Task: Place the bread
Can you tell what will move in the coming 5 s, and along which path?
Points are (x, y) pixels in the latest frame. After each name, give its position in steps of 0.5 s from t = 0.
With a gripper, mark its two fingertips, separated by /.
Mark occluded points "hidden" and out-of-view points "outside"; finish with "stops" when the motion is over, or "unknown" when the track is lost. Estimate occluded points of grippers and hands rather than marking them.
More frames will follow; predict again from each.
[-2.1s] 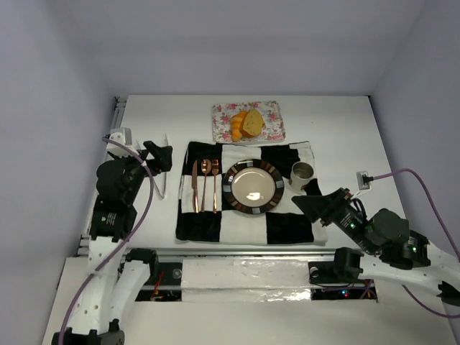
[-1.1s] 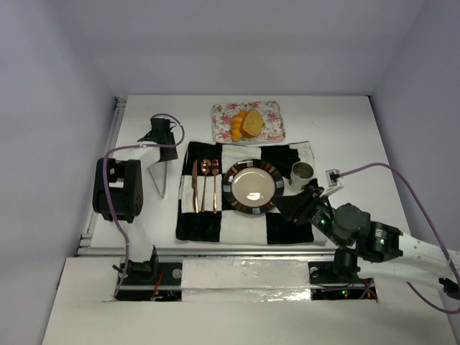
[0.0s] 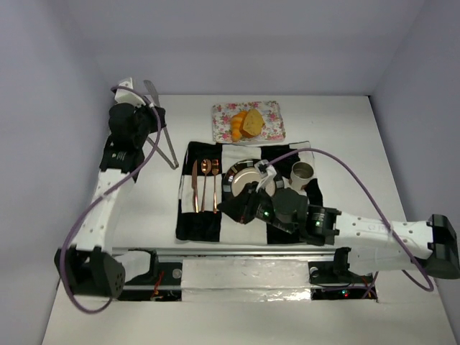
metal tongs: (155, 127) (189, 161) (191, 166) (195, 162) (215, 146) (240, 141) (256, 145) (253, 141) (252, 139) (261, 150) (265, 177)
bread slice: (252, 124) (252, 124) (252, 124) (252, 124) (252, 124) (252, 124) (252, 124) (252, 124) hidden hidden (252, 157)
robot's left gripper: (163, 109)/(164, 109) (195, 148)/(196, 148) (195, 157)/(195, 157) (197, 156)/(197, 157) (199, 156)/(200, 166) (181, 149)/(197, 157) (176, 166)/(194, 171) (178, 170)/(197, 175) stops
robot's right gripper: (216, 205)/(219, 204) (203, 183)/(215, 180) (186, 196)/(193, 193) (186, 195)/(187, 194) (205, 169)/(206, 170) (235, 164)/(240, 164) (256, 163)/(262, 163) (252, 154)/(260, 153) (253, 154)/(260, 153) (265, 153)/(269, 153) (268, 205)/(272, 204)

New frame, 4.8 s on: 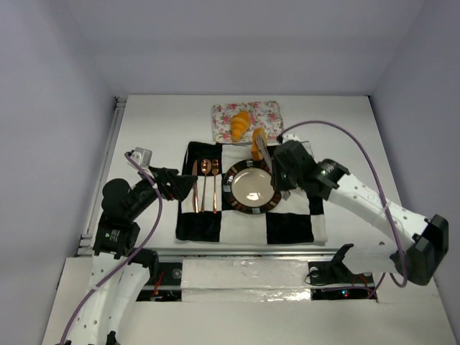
metal tongs: (271, 165) (255, 195) (253, 175) (250, 152) (248, 145) (250, 141) (266, 157) (275, 188) (280, 202) (293, 149) (334, 134)
bread slice: (259, 144) (243, 176) (240, 180) stops
orange croissant: (239, 125) (239, 125) (239, 125) (239, 125) (239, 124) (239, 123) (247, 133) (251, 164) (259, 184) stops
robot's right gripper: (272, 183)/(276, 182) (258, 216)/(264, 214) (253, 194)/(261, 193) (249, 162)/(258, 162) (246, 158)/(255, 159) (249, 159)/(254, 160) (262, 167)/(267, 168) (279, 220)/(283, 221) (279, 221)/(288, 222) (286, 167)/(294, 169) (324, 146)/(330, 149)

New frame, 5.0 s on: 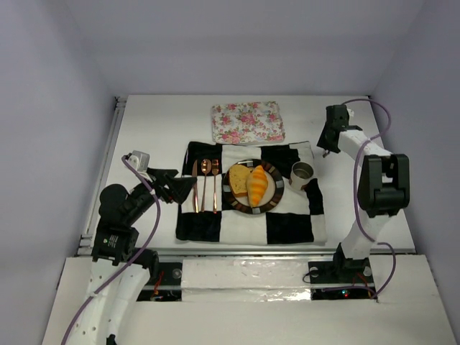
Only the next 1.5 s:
metal tongs: (333, 134) (338, 144) stops
robot's left gripper: (178, 170)/(196, 177) (178, 170)/(196, 177) (177, 170)/(196, 177) (174, 160)/(194, 168)
robot's right gripper: (324, 146)/(330, 149) (325, 150)/(344, 154) (325, 113)/(325, 113) (310, 173)/(310, 173)

